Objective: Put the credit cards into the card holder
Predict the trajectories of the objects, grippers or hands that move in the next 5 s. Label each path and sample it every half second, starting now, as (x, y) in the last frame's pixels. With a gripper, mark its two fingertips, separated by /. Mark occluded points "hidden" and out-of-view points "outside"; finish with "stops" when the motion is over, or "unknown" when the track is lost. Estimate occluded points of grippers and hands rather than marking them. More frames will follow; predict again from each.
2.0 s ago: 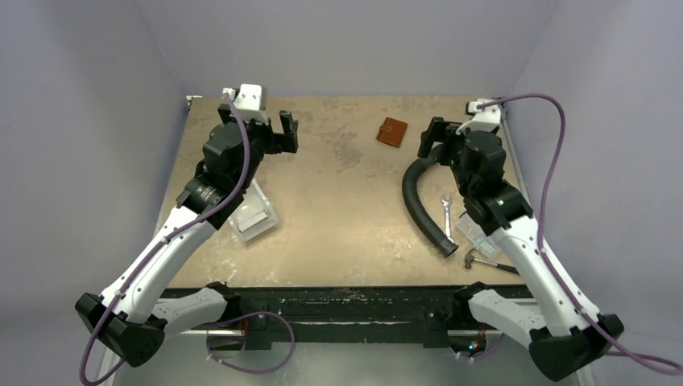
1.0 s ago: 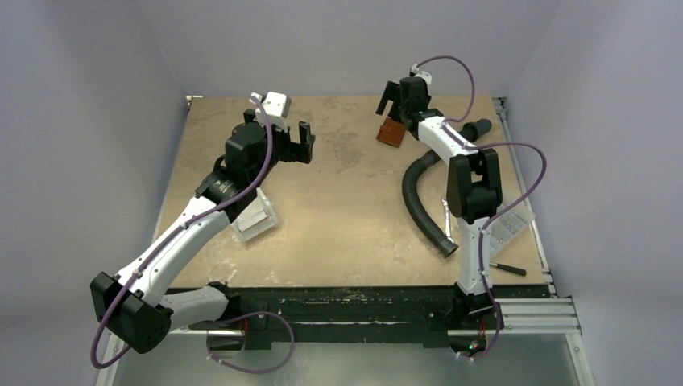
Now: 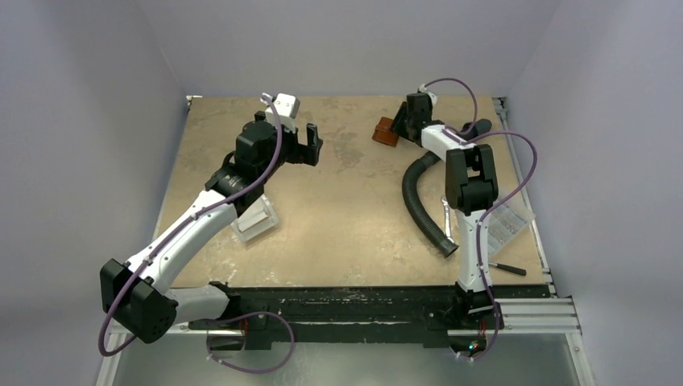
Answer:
brown leather card holder: (386, 132) (374, 134) (351, 185) (352, 217) (357, 221) (360, 222) (363, 222) (365, 223) (364, 223) (364, 215) (374, 194)
robot's left gripper: (289, 132)/(321, 140) (299, 140)/(330, 147) (314, 167)/(337, 166) (342, 192)/(353, 186) (330, 203)/(352, 194) (347, 214)/(360, 207) (356, 214)/(357, 213) (358, 215)/(359, 214) (357, 216)/(358, 215) (349, 212)/(365, 205) (347, 161)/(366, 163)
robot's right gripper: (392, 128)/(403, 133) (383, 137)/(386, 138) (362, 188)/(363, 188) (363, 213)/(364, 213) (370, 216)/(371, 216) (371, 217)/(371, 217) (370, 215)/(383, 215) (342, 227)/(369, 218) (352, 228)/(373, 223) (367, 225)/(368, 225) (383, 196)/(384, 196)

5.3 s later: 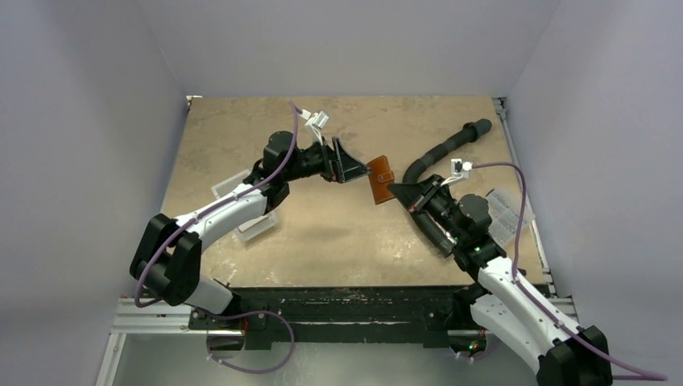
brown leather card holder: (381, 179) (364, 189) (369, 196) (372, 203) (379, 201) (372, 188) (364, 175) (359, 182) (367, 197) stops
robot's left gripper: (357, 165)/(370, 169) (328, 164)/(348, 163) (359, 212)/(370, 211) (367, 213)/(374, 213) (375, 202)/(375, 202) (379, 166)/(381, 166) (360, 173)/(362, 174) (356, 181)/(358, 181) (366, 196)/(367, 196) stops
robot's right gripper: (389, 185)/(390, 185) (376, 191)/(376, 191) (382, 198)/(382, 198) (386, 203)/(386, 204) (392, 203)/(392, 203) (404, 186)/(418, 186) (391, 202)/(411, 204) (380, 195)/(402, 195) (372, 187)/(391, 186) (370, 190)/(385, 189) (368, 190)/(382, 192)

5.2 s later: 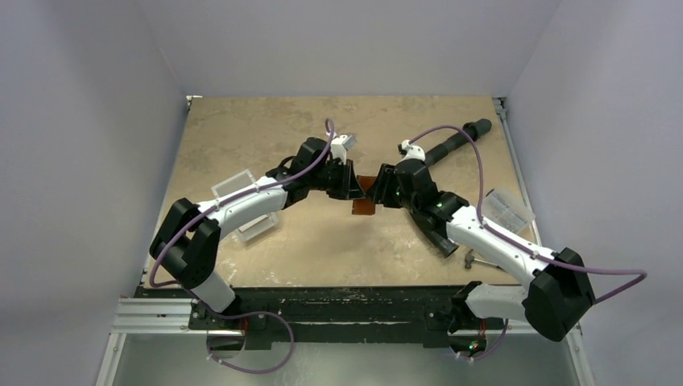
brown leather card holder: (364, 195) (360, 195) (358, 196) (361, 196) (361, 192) (364, 194) (366, 197) (368, 211) (369, 221) stops
robot's left gripper: (364, 195)/(366, 195) (362, 194)/(363, 194) (358, 195)/(360, 195) (360, 196)/(362, 196) (359, 190)/(361, 191) (361, 188)/(363, 189) (363, 190)/(365, 191) (364, 211)/(365, 211) (355, 219)/(373, 217) (348, 210)/(372, 212) (356, 214)/(380, 223)
robot's right gripper: (369, 191)/(382, 193) (366, 190)/(380, 191) (367, 190)/(370, 191) (376, 193)/(376, 193) (383, 206)/(392, 206) (369, 192)/(386, 190) (386, 192)/(386, 192) (386, 216)/(386, 216) (385, 221)/(385, 221) stops

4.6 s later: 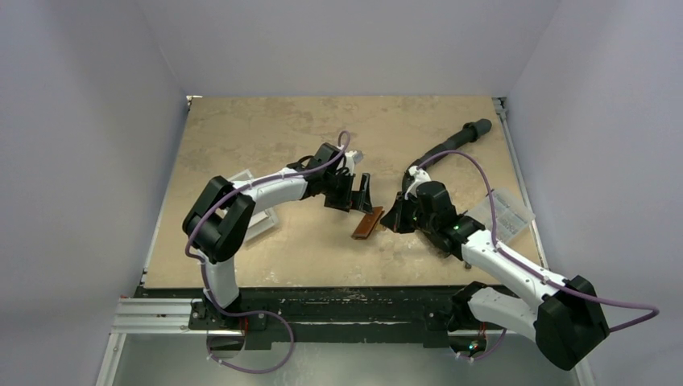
robot's left gripper: (349, 210)/(373, 212) (353, 214)/(377, 223) (352, 211)/(375, 219) (347, 207)/(370, 215) (350, 207)/(365, 213) (356, 210)/(358, 211) (356, 210)/(358, 211) (349, 207)/(351, 208) (333, 203)/(347, 209) (336, 187)/(354, 196) (341, 188)/(358, 196)
robot's right gripper: (382, 220)/(383, 220) (383, 221)/(383, 221) (385, 221)/(385, 221) (388, 224)/(388, 224) (391, 225)/(391, 225) (386, 219)/(408, 219) (363, 211)/(371, 211) (371, 231)/(377, 231) (370, 229)/(378, 230) (357, 209)/(366, 209) (349, 212)/(357, 212)

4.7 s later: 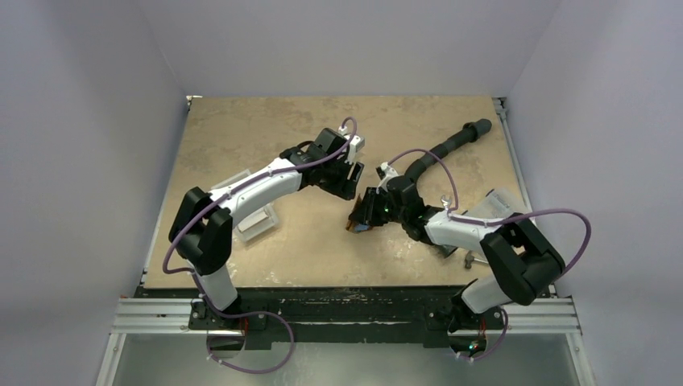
robot's left gripper: (336, 187)/(354, 195) (344, 191)/(360, 198) (344, 200)/(362, 206) (343, 206)/(351, 209) stops
robot's right gripper: (350, 216)/(354, 216) (350, 211)/(360, 212) (353, 214)/(360, 214) (352, 213)/(360, 212) (368, 211)/(375, 211) (361, 211)/(364, 211) (349, 221)/(350, 221) (346, 221)/(346, 221) (347, 221)/(347, 221) (353, 220)/(354, 220) (342, 221)/(345, 220)

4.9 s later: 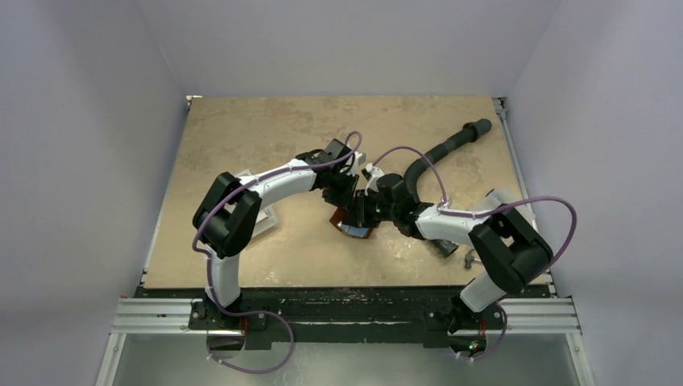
robot's left gripper: (345, 207)/(350, 209) (332, 192)/(343, 196) (333, 193)/(335, 193) (335, 198)/(336, 199) (342, 184)/(343, 184) (344, 206)/(345, 206) stops
robot's right gripper: (344, 220)/(346, 220) (338, 221)/(345, 220) (342, 210)/(348, 210) (342, 203)/(348, 203) (341, 209)/(348, 209) (347, 215)/(349, 215) (354, 227)/(358, 227) (354, 227)/(359, 227) (347, 226)/(351, 227) (351, 224)/(355, 224) (357, 240)/(361, 240)

